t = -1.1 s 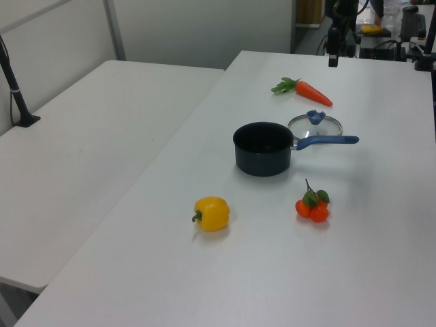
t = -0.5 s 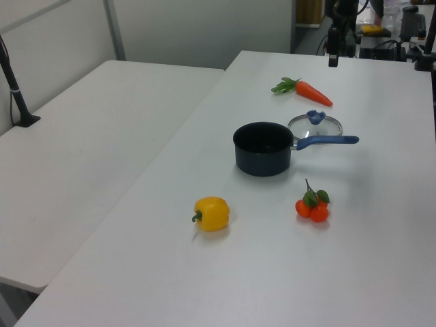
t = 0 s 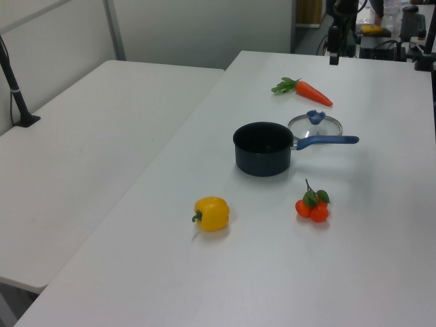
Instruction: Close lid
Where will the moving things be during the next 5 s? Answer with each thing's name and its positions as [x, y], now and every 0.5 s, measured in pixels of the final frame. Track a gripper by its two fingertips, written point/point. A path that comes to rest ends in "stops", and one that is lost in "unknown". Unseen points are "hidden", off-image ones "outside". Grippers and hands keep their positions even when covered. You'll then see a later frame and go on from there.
glass lid with blue knob: [315, 127] [315, 127] [315, 127] [315, 127] [315, 127] [315, 127] [315, 127] [314, 127] [309, 113] [300, 87] [280, 107]
gripper: [341, 50]/[334, 65] [355, 44]/[345, 57] [353, 67]/[345, 81] [337, 91]/[330, 105] [326, 106]/[320, 120] [322, 108]/[316, 122] [319, 112]/[314, 122] [319, 114]/[314, 123] [315, 101]/[309, 109] [306, 72]/[299, 79] [284, 90]/[280, 99]

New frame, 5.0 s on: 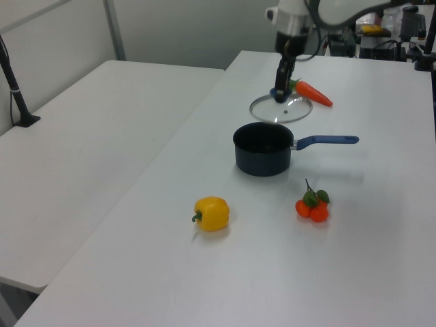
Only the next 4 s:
glass lid with blue knob: [281, 107] [263, 127] [260, 134] [264, 134] stops
gripper: [284, 89]/[280, 99] [265, 110]/[261, 120] [262, 117]/[259, 128] [267, 118]/[263, 129] [268, 118]/[265, 129] [267, 119]/[263, 130] [269, 112]/[261, 128] [294, 87]/[285, 104] [327, 55]/[317, 71]

